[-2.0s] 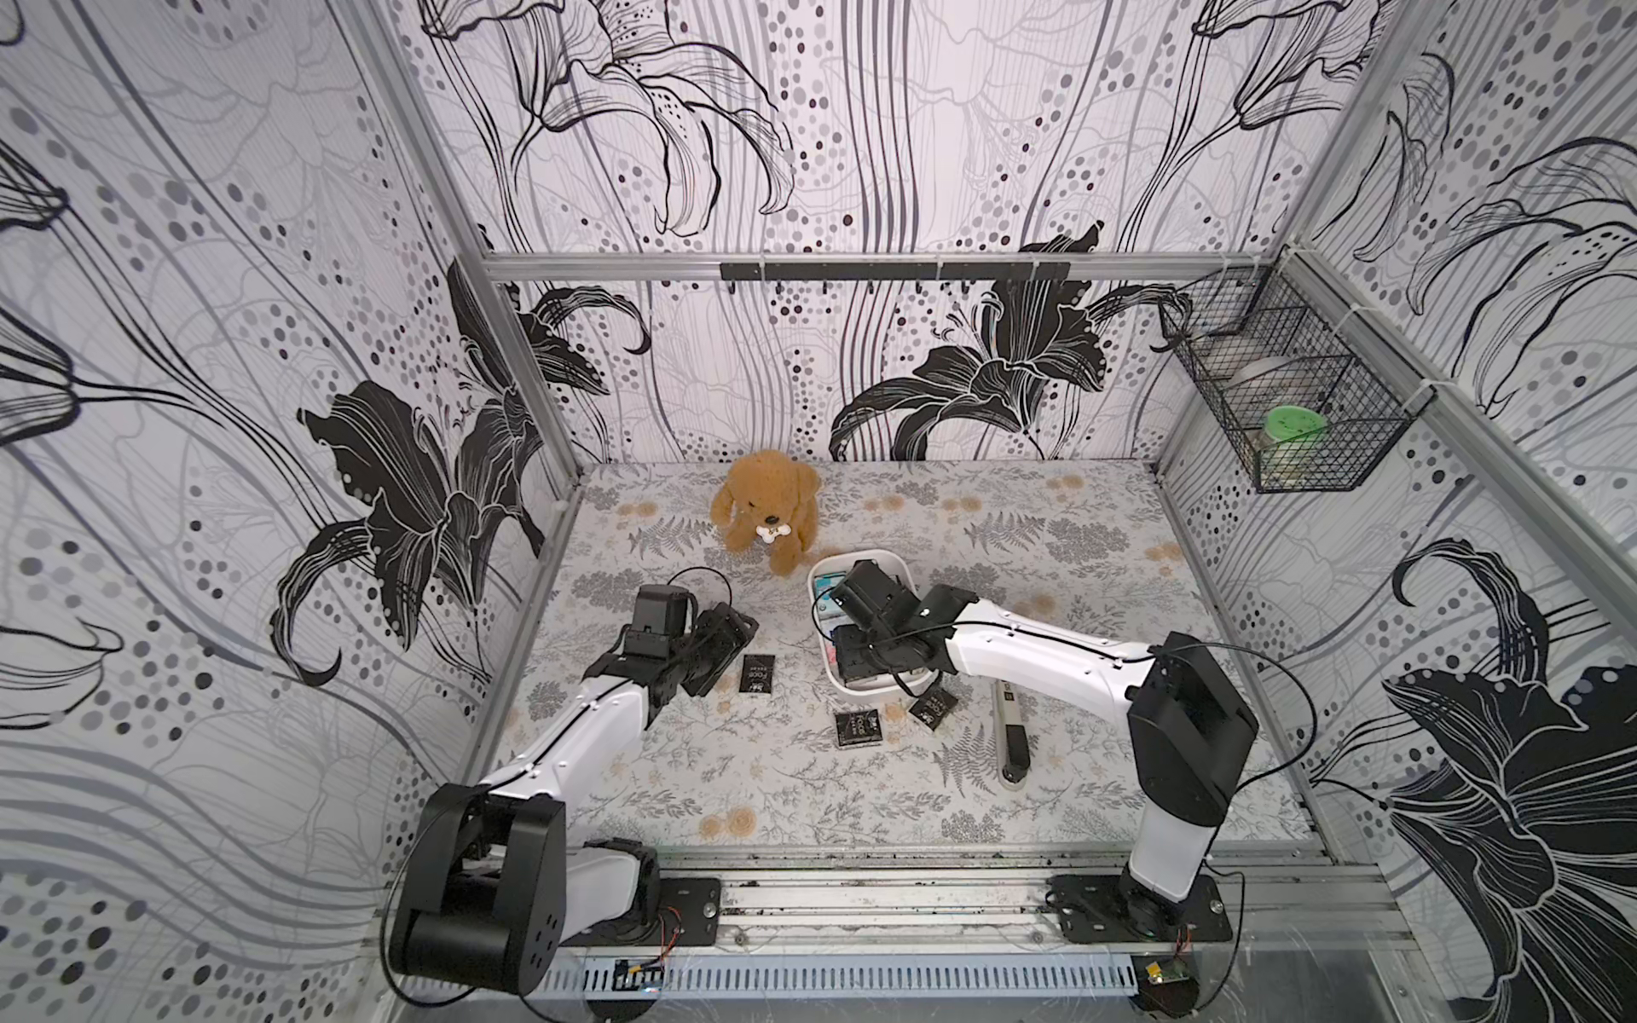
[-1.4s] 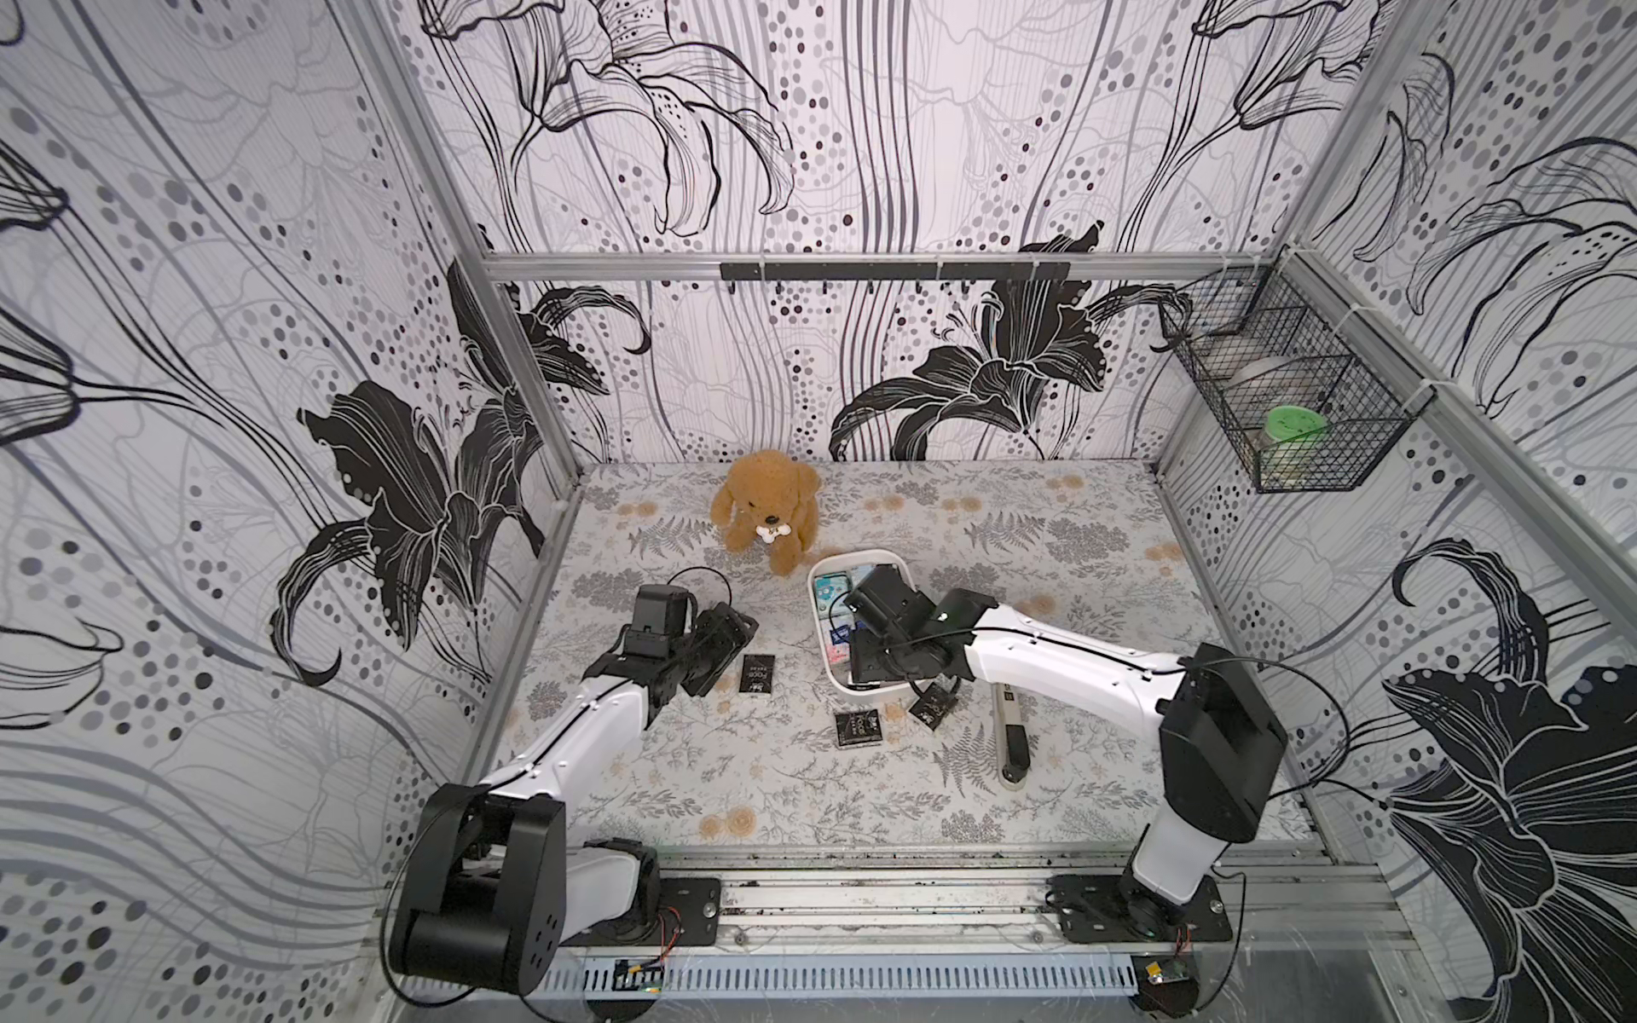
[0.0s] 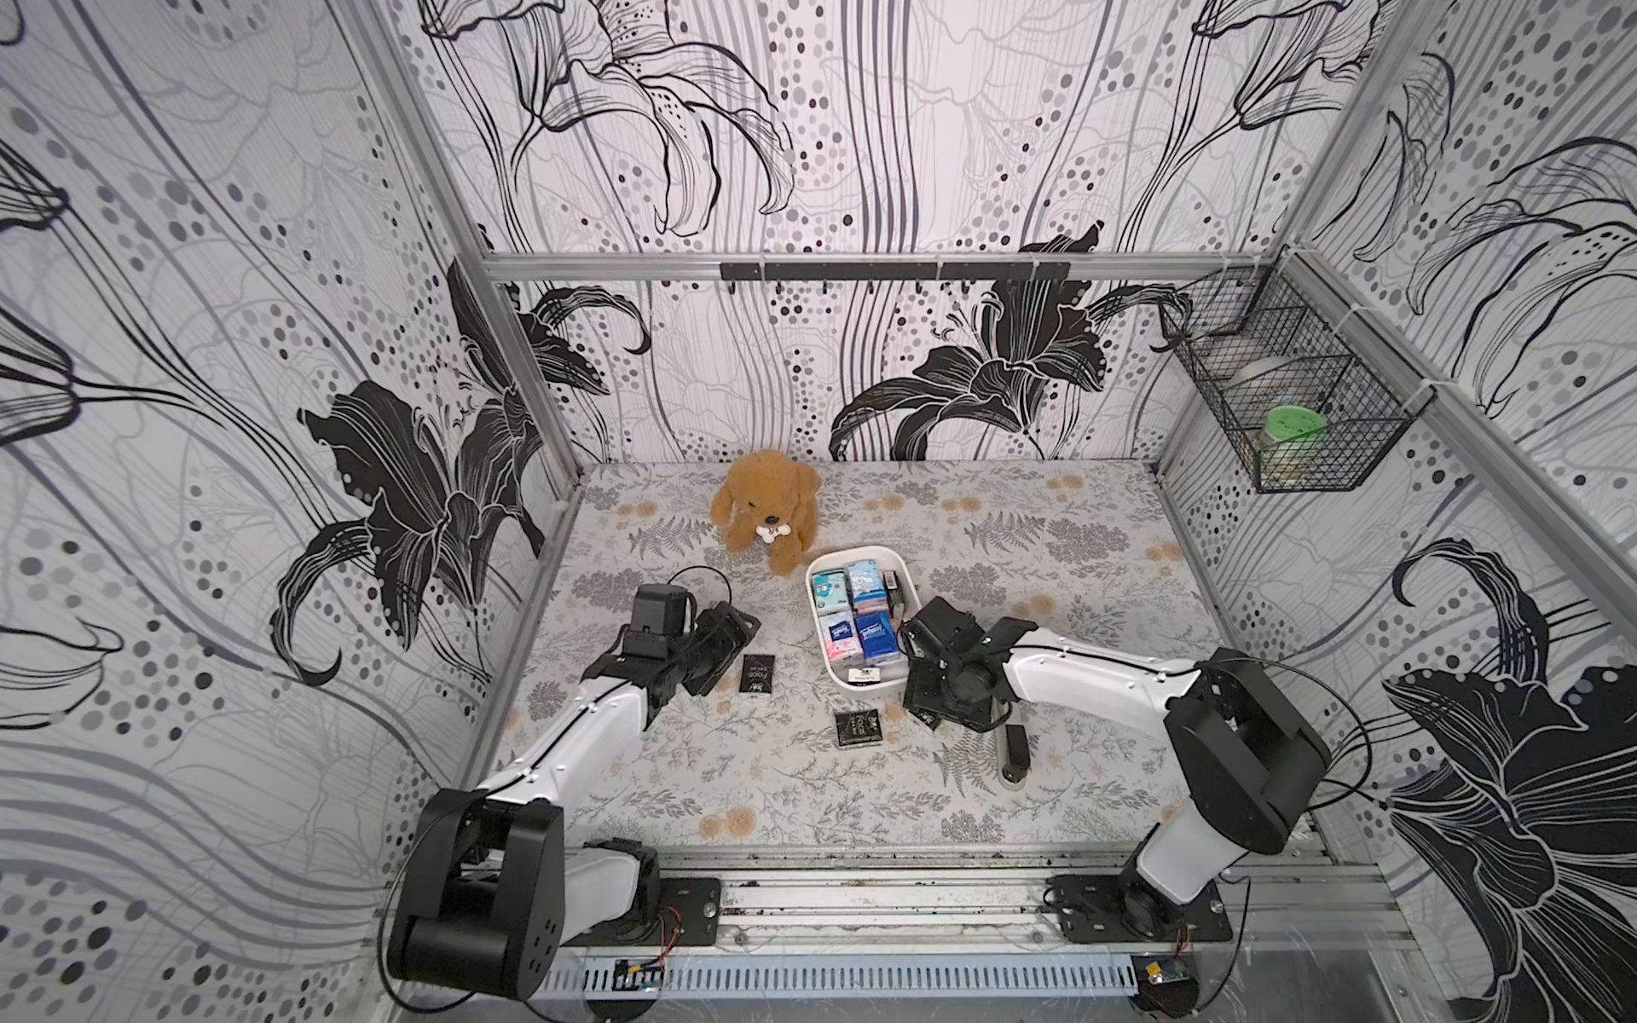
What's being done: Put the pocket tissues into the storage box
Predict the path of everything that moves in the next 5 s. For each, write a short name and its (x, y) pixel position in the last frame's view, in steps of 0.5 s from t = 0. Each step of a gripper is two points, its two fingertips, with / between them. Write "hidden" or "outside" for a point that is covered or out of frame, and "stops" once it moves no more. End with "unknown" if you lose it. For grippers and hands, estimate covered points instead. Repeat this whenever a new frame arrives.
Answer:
black tissue pack: (929, 708) (929, 708) hidden hidden (895, 657) hidden hidden hidden hidden hidden hidden
robot's right gripper: (911, 700)/(955, 712) (918, 700)/(946, 709) (930, 676)/(957, 684) (888, 622)/(914, 621) (879, 639)/(907, 634) (864, 654)/(903, 643) (817, 730)/(846, 706) (796, 740)/(833, 702) (813, 752)/(848, 711) (834, 764)/(868, 723) (870, 772)/(906, 729)

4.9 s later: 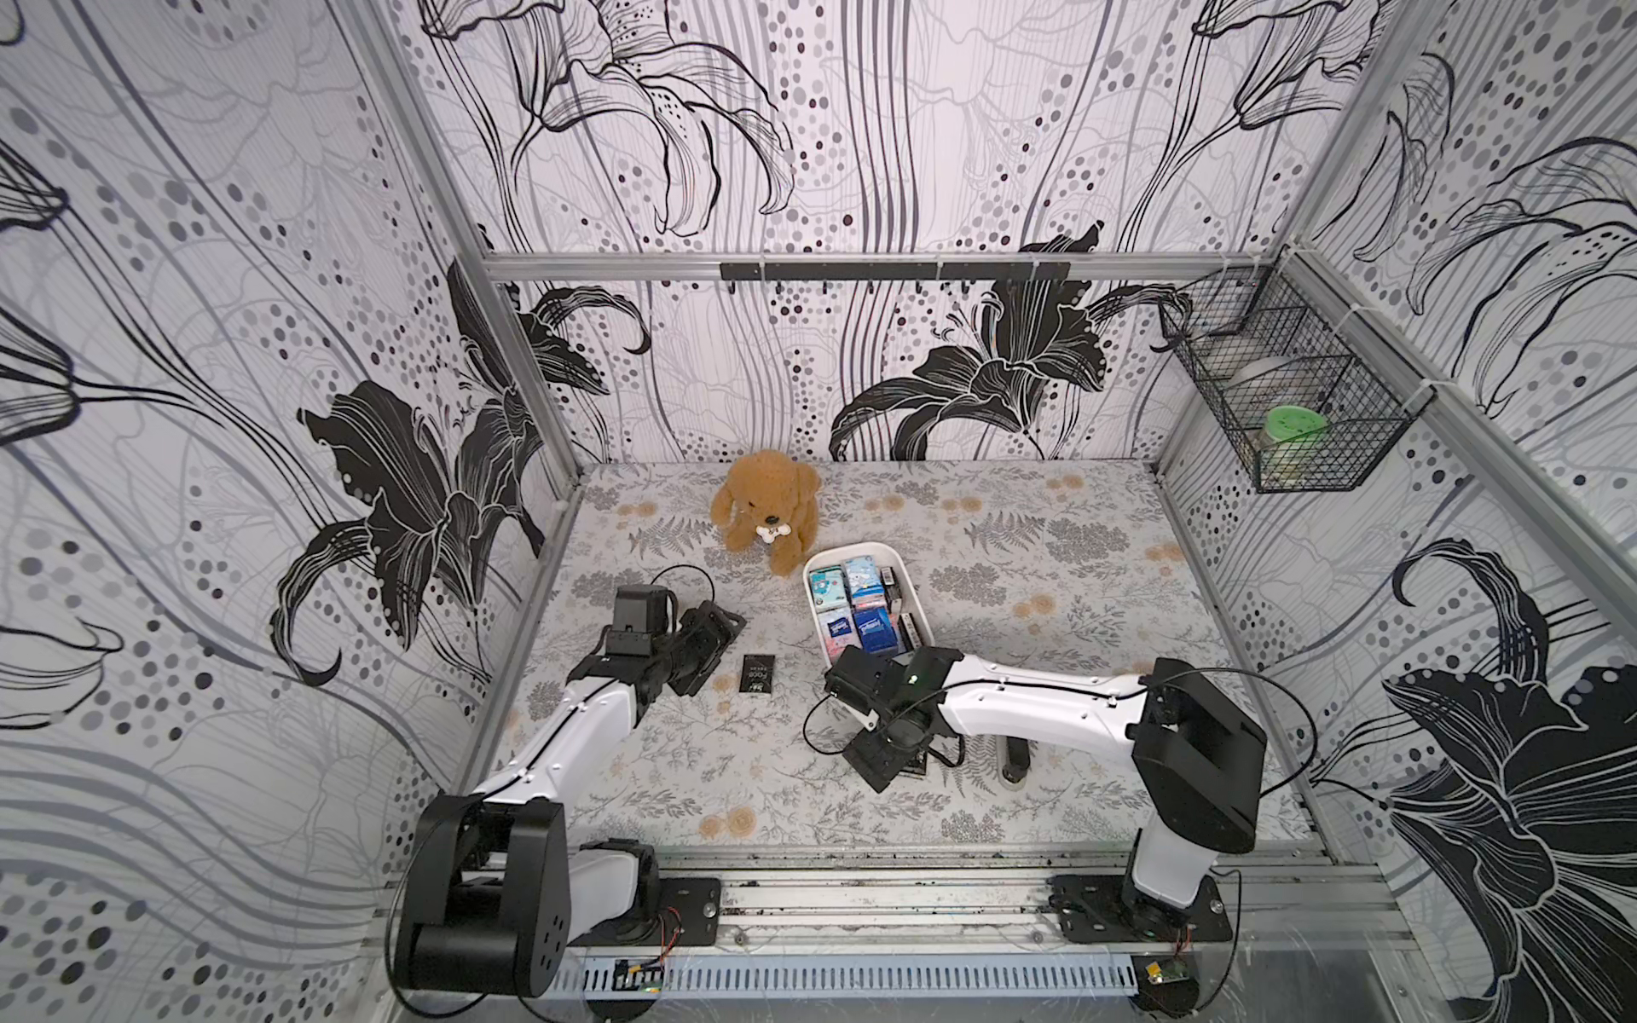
robot's right gripper: (865, 771)/(902, 730) (897, 786)/(925, 742) (901, 774)/(915, 752) (836, 692)/(855, 675) (863, 591)/(886, 587) (875, 596)/(898, 595) (880, 616)/(904, 615) (871, 614)/(915, 613) (858, 609)/(900, 607) (851, 601)/(893, 599) (848, 611)/(890, 611)

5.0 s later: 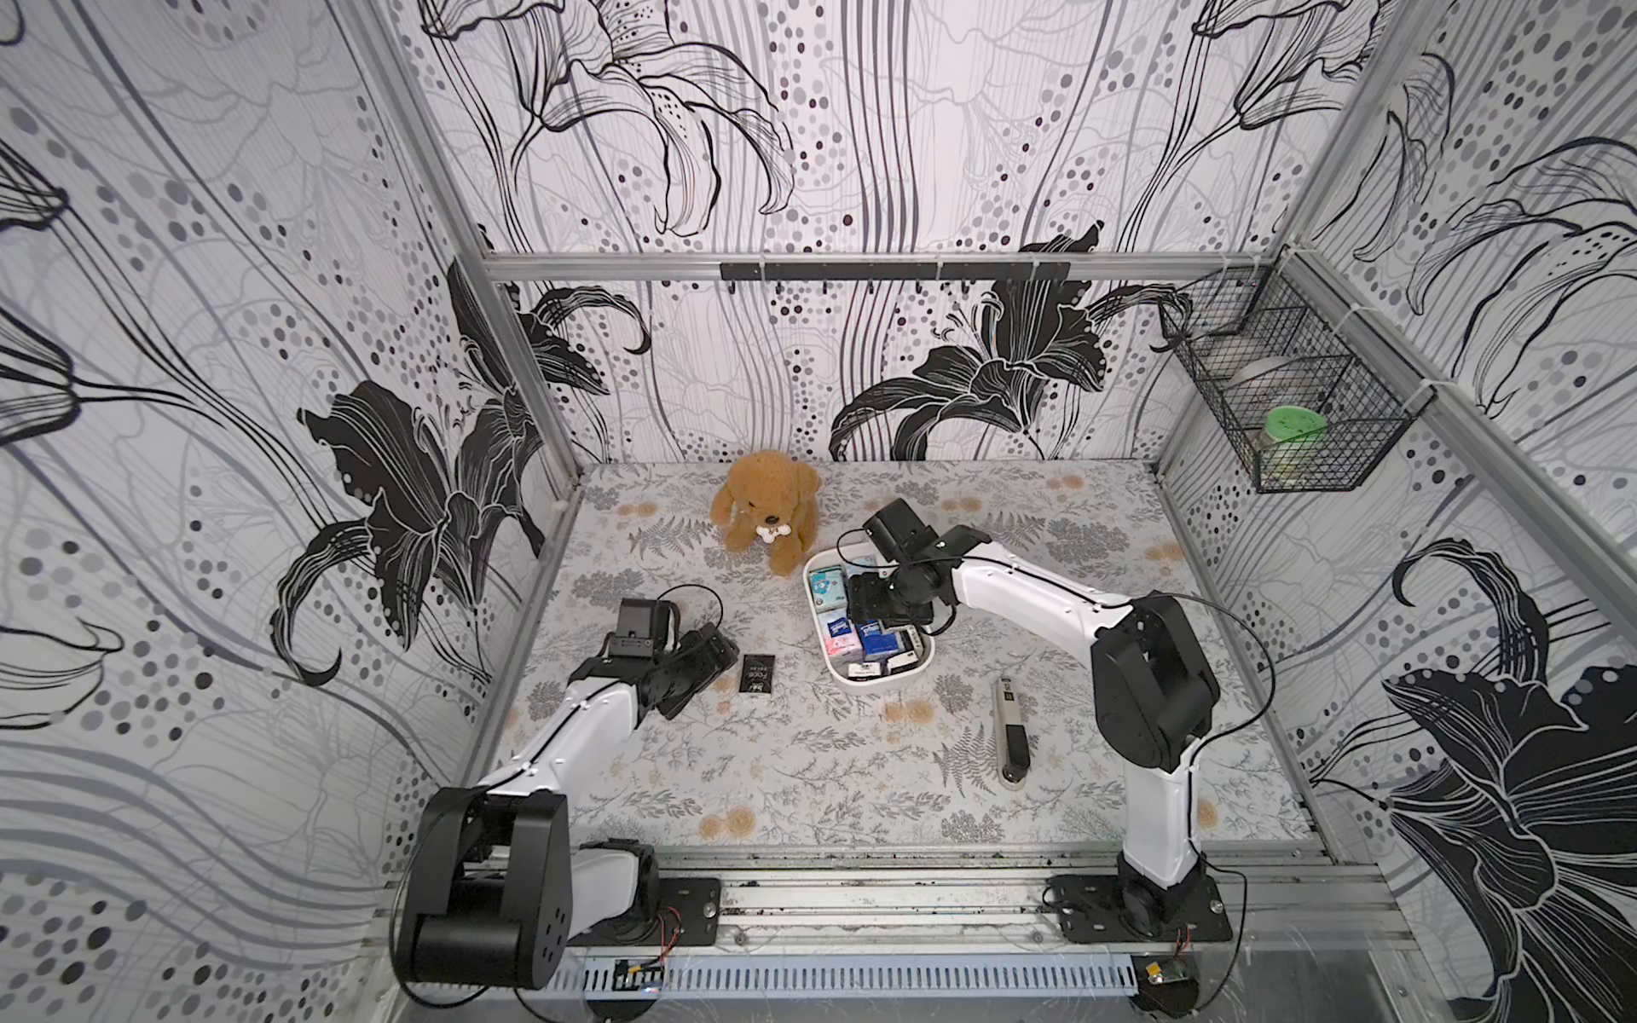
black tissue pack: (757, 673) (757, 673) hidden hidden hidden hidden hidden hidden (888, 570) stops
robot's left gripper: (696, 685)/(737, 650) (719, 683)/(773, 663) (731, 675)/(775, 665) (741, 674)/(764, 670) (752, 644)/(779, 636) (817, 599)/(841, 589) (863, 575)/(888, 566) (856, 577)/(888, 566) (812, 574)/(852, 555) (676, 580)/(723, 563) (624, 611)/(685, 594)
robot's right gripper: (848, 611)/(890, 611) (861, 577)/(906, 579) (888, 601)/(934, 602) (893, 597)/(940, 598) (898, 600)/(945, 601) (913, 606)/(961, 608) (930, 609)/(977, 613) (934, 608)/(982, 612) (910, 584)/(955, 588) (984, 613)/(1033, 607) (1046, 626)/(1105, 627)

